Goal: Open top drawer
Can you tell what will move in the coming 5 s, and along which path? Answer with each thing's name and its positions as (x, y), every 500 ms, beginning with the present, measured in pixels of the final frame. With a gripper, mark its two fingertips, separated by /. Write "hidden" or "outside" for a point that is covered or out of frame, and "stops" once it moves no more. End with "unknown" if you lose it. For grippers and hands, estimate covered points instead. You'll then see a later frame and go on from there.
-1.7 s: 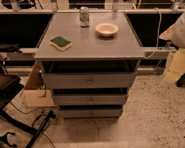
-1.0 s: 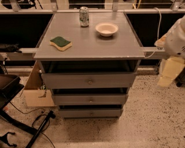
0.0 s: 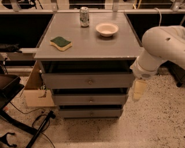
gray drawer with metal knob: (89, 74) (89, 74) (89, 74) (89, 74) (89, 74) (89, 74) (89, 75) (89, 75) (89, 77) (89, 78) (89, 79)
robot gripper: (135, 100)/(130, 68) (129, 98)/(125, 69) (127, 97)/(123, 69) (126, 97)/(122, 70) (124, 97)/(121, 70) (121, 95)/(119, 71) (120, 90)/(119, 75) (119, 84)/(119, 79) (120, 83)/(119, 79) (120, 84)/(120, 80) (121, 86)/(120, 82)

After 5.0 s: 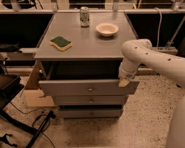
gray drawer with metal knob: (89, 79) (89, 80) (89, 82) (89, 83) (89, 86) (89, 88) (89, 91) (89, 93) stops
robot gripper: (121, 86)/(120, 82) (122, 88)/(121, 83) (123, 90)/(122, 86) (125, 93)/(124, 89) (128, 97)/(127, 92) (131, 100)/(130, 95) (133, 103)/(131, 99) (134, 106)/(132, 102) (134, 108)/(132, 101) (136, 112)/(131, 97) (139, 118)/(131, 90)

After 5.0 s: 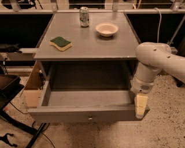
gray drawer with metal knob: (89, 94) (89, 94) (89, 94) (89, 94) (89, 94) (89, 94) (89, 94) (89, 94) (89, 96) (89, 98) (89, 99)
robot gripper: (139, 118)/(131, 90) (144, 122)/(134, 97) (142, 122)/(134, 108) (139, 122)/(134, 113) (142, 125)/(132, 107) (145, 125)/(129, 95) (145, 126)/(127, 92) (144, 129)/(128, 98) (139, 128)/(128, 107) (134, 124)/(128, 111) (138, 126)/(129, 109)

